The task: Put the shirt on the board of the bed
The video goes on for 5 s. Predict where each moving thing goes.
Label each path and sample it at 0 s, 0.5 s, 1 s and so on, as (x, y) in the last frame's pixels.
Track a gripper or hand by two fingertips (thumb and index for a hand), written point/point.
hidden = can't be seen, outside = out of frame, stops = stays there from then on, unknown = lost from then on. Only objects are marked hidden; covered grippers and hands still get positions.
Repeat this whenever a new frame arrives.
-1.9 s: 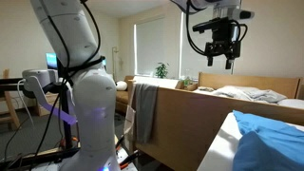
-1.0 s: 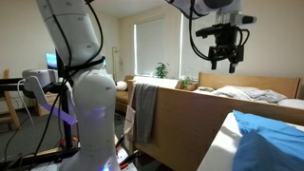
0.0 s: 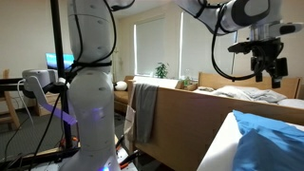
blue shirt: (273, 145) (273, 145) (273, 145) (273, 145) (273, 145) (273, 145) (273, 145) (273, 145) (272, 145) (268, 145) (261, 139)
gripper: (275, 88)/(260, 82) (292, 102)/(279, 94) (293, 115)/(282, 106) (288, 124)/(278, 116) (280, 133)/(271, 125) (270, 133)/(263, 126) (261, 140)/(255, 133) (262, 138)/(258, 134) (258, 136)/(257, 135) (255, 132)/(255, 132) (252, 101)/(252, 101)

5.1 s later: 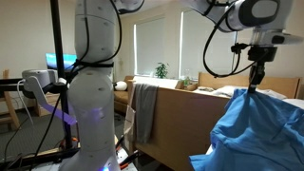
blue shirt: (259, 138) (262, 126) (266, 106) (250, 102) (234, 97) (222, 96) (219, 100) (217, 105) (219, 110) stops
human hand: outside outside outside outside outside (30, 43)/(35, 45) (29, 49)/(34, 51) (27, 55)/(32, 57) (27, 56)/(34, 58) (20, 55)/(28, 57) (1, 47)/(6, 49)
gripper: (251, 93)/(251, 93) (257, 69)/(257, 69) (269, 42)/(269, 42) (253, 42)/(252, 42) (232, 54)/(232, 53) (216, 59)/(216, 59) (213, 66)/(213, 66) (217, 70)/(217, 70) (216, 75)/(216, 74) (217, 76)/(216, 73) (223, 71)/(221, 67)

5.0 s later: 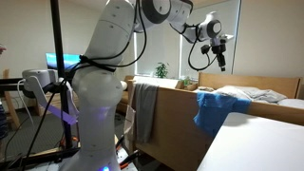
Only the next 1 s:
gripper: (223, 71)/(221, 67) (227, 63)/(225, 60) (228, 62)/(226, 60)

